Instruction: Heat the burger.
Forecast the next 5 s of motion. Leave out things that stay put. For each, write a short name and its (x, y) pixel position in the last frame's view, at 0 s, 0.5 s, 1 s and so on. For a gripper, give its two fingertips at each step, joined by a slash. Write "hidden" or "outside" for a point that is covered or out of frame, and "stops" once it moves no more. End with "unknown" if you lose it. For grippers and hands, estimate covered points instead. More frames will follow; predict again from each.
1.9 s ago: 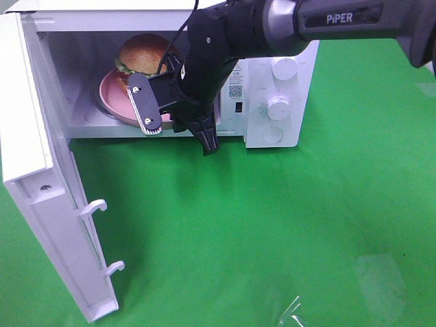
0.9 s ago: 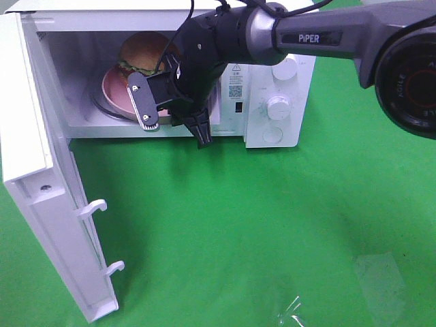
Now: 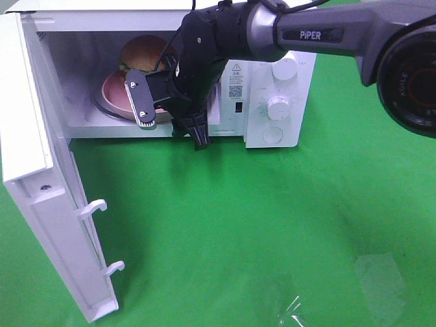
right gripper: (174, 131)/(174, 76) (177, 135)/(175, 74) (185, 137)/(182, 74) (202, 149)/(203, 82) (219, 146)/(249, 97) (266, 170)/(309, 131) (323, 203)/(371, 170) (376, 239)/(425, 218) outside outside outside

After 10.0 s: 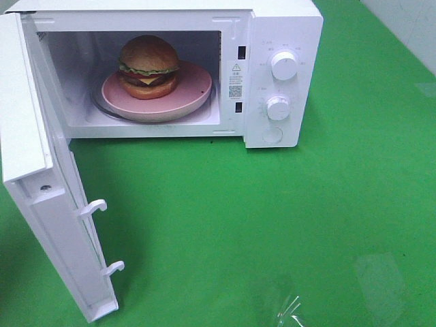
white microwave door: (48, 167) (71, 159) (105, 136) (131, 102) (133, 86) stops
left gripper: outside (38, 127)/(40, 132) (75, 123)/(77, 128) (137, 106)/(140, 110) (169, 70)/(174, 73) (194, 72)/(199, 75) (194, 123)/(196, 127) (194, 174)/(194, 180) (173, 206)/(171, 212) (69, 158)/(67, 166) outside

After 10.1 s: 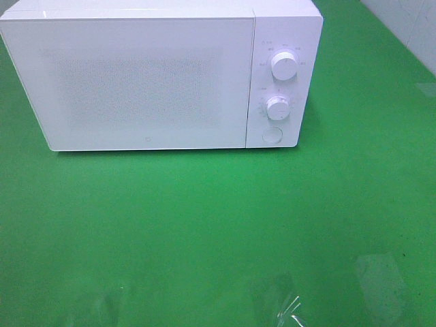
right gripper: outside outside outside outside (326, 121)/(395, 125) (293, 114)/(361, 117) (285, 110)/(351, 113) (265, 115)/(324, 117) (256, 104)/(312, 106) (253, 98)/(305, 100) (254, 105)/(303, 106)

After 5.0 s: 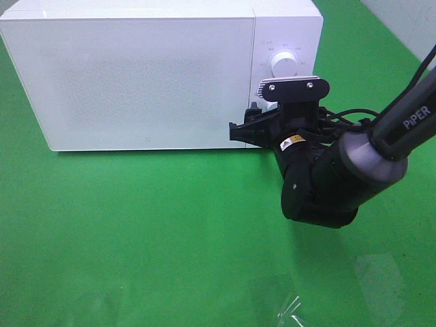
right gripper: (254, 105)/(303, 106) (266, 106)/(290, 107) (269, 103)/(286, 111) (274, 99)/(280, 116) (277, 97)/(276, 119) (277, 97)/(276, 119) (268, 100)/(269, 139) (267, 106)/(276, 152) (255, 100)/(284, 140) (246, 123)/(285, 138) (242, 127)/(274, 136)

